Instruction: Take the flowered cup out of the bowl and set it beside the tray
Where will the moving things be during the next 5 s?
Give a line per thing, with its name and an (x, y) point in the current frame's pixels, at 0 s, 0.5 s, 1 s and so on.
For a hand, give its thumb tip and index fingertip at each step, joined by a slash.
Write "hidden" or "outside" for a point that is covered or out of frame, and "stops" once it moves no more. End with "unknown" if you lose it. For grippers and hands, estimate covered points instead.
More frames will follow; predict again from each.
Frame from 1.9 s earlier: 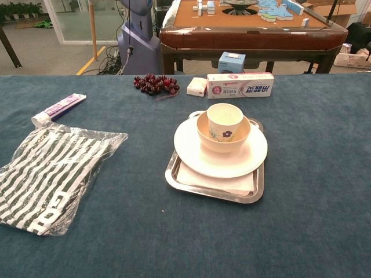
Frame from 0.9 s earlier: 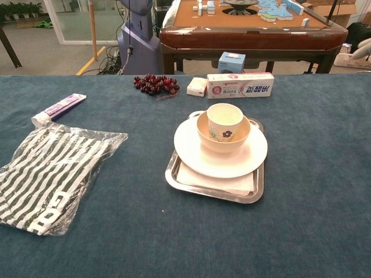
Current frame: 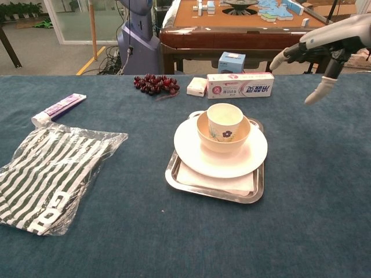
flowered paper cup: (224, 125) (224, 125) (224, 125) (224, 125) (224, 125) (224, 125) (226, 123) (225, 118) (233, 108) (244, 104) (274, 103)
right robot hand: (307, 103)/(271, 68) (275, 115)/(237, 82) (255, 122)/(217, 91) (243, 127)/(208, 97) (238, 130)/(206, 104) (237, 131)/(211, 109) (237, 129)/(216, 108) (235, 122)/(207, 86) (242, 111)/(210, 74) (256, 107)/(220, 69) (287, 106)/(246, 66)

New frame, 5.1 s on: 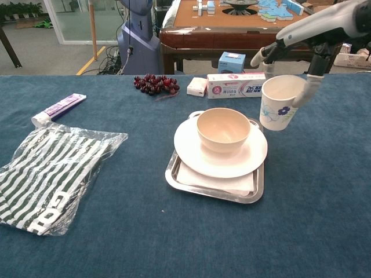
flowered paper cup: (281, 103) (330, 115) (351, 135) (344, 154) (342, 161) (342, 168) stops
right robot hand: (294, 105)/(252, 65) (348, 120)/(294, 72) (370, 141)/(314, 91) (363, 160)/(308, 111) (359, 167)/(306, 119) (361, 174)/(307, 124) (367, 173)/(314, 128) (370, 147)/(343, 104) (370, 119)/(369, 75) outside outside

